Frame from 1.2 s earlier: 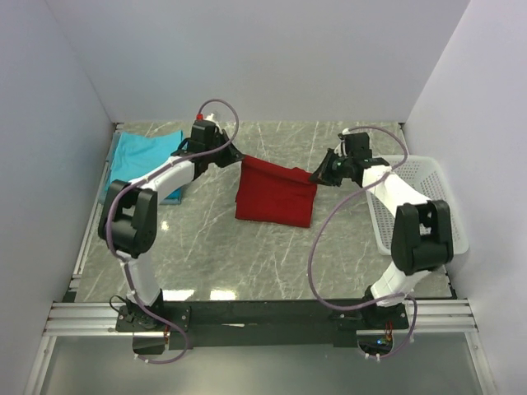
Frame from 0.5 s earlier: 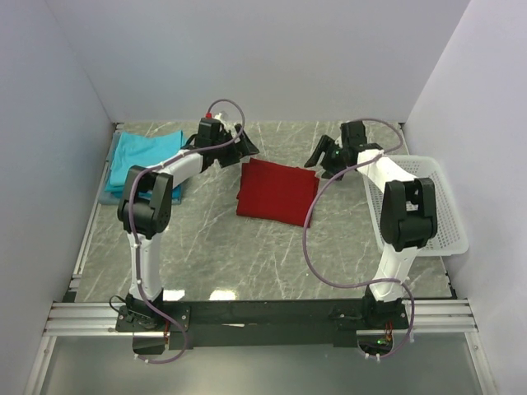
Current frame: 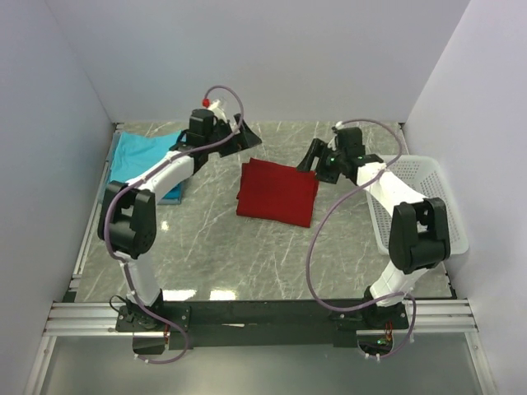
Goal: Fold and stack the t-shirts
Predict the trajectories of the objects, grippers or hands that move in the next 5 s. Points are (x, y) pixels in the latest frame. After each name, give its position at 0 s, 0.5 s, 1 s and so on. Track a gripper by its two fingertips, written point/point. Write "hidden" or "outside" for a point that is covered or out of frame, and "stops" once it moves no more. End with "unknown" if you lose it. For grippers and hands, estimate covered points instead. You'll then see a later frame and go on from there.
red t-shirt: (277, 193) (276, 194) (268, 210) (264, 221) (264, 221) (264, 221) (265, 220) (259, 217) (230, 202) (202, 178) (177, 156)
robot's left gripper: (242, 148)/(261, 142) (254, 192)/(271, 185) (239, 215)/(257, 208) (220, 212)/(243, 206) (212, 206)/(237, 199) (222, 214)/(241, 211) (242, 211)/(244, 211) (233, 205)/(233, 205) (206, 177)/(206, 177) (188, 150)/(188, 151) (168, 130)/(168, 130)
robot's right gripper: (297, 169)/(314, 177) (286, 186)/(303, 193) (277, 202)/(294, 207) (284, 198)/(305, 201) (318, 202)/(342, 209) (333, 206)/(358, 216) (339, 206)/(364, 217) (340, 208)/(365, 219) (338, 208)/(363, 218) (336, 211)/(361, 221) (336, 212)/(361, 222)

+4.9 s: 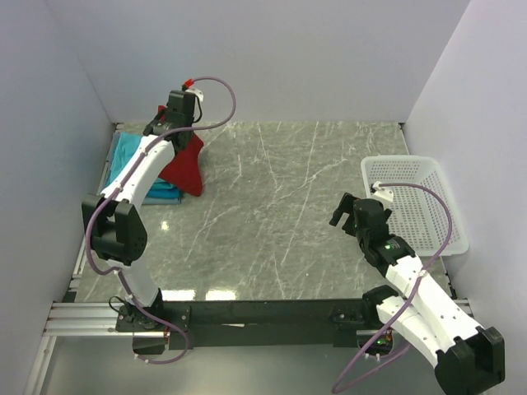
red t-shirt: (177, 156) (178, 153) (174, 139) (169, 141) (159, 144) (152, 149) (149, 149) (148, 150) (145, 153) stops
robot's left gripper: (168, 131)/(168, 131) (171, 123)/(171, 123) (167, 110)/(167, 110) (154, 109)/(154, 109) (137, 116)/(138, 116) (130, 126)/(130, 126) (122, 129)/(123, 129) (119, 132)/(120, 132) (96, 131)/(125, 132) (97, 93)/(128, 85) (184, 178)/(208, 172)

